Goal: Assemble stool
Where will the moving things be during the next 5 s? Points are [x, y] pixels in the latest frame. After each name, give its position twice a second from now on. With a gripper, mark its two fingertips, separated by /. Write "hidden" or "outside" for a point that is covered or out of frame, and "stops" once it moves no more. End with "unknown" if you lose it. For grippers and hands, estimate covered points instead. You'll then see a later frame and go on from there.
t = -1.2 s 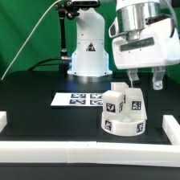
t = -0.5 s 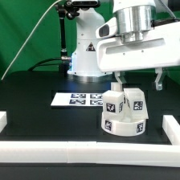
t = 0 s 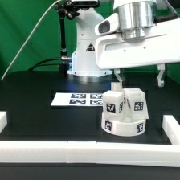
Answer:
white stool leg: [136, 105] [136, 105] [136, 105] [136, 105] [136, 105] [136, 105] [136, 105] [137, 105] [135, 106] [132, 105] [132, 105]
white stool leg: [113, 107] [113, 107] [113, 107] [113, 107] [113, 107] [113, 107] [113, 107] [113, 107] [111, 107] [107, 106] [106, 105]
gripper: [128, 88]/[156, 87] [124, 89]/[155, 87] [124, 87]/[153, 84] [126, 86]/[148, 84] [140, 87]/[145, 85] [144, 89]/[138, 86] [150, 96]/[136, 92] [147, 96]/[140, 94] [145, 96]/[141, 94] [138, 96]/[141, 94] [132, 96]/[141, 95]

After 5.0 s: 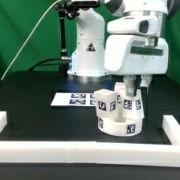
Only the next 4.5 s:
round white stool seat: [120, 123] [120, 123] [122, 123] [124, 123] [127, 123] [130, 123] [128, 122] [129, 121] [134, 121] [136, 120]
white stool leg: [132, 105] [134, 104] [137, 104] [139, 105] [144, 105] [147, 105] [145, 105] [146, 105] [149, 105] [151, 105]
white stool leg: [106, 105] [107, 105] [109, 105] [111, 105] [115, 106] [118, 106] [114, 104] [115, 103] [119, 103] [121, 102]
white stool leg: [122, 98] [122, 97] [123, 97] [124, 97] [126, 97] [129, 98] [129, 97] [131, 97] [137, 96] [141, 95]
gripper: [132, 96]/[141, 95] [129, 96]/[144, 95] [129, 96]/[146, 96] [131, 96]/[147, 96] [138, 95]/[150, 97] [141, 95]/[150, 97] [141, 95]/[144, 97] [144, 95]/[139, 97] [152, 95]/[143, 97] [154, 94]/[144, 97]

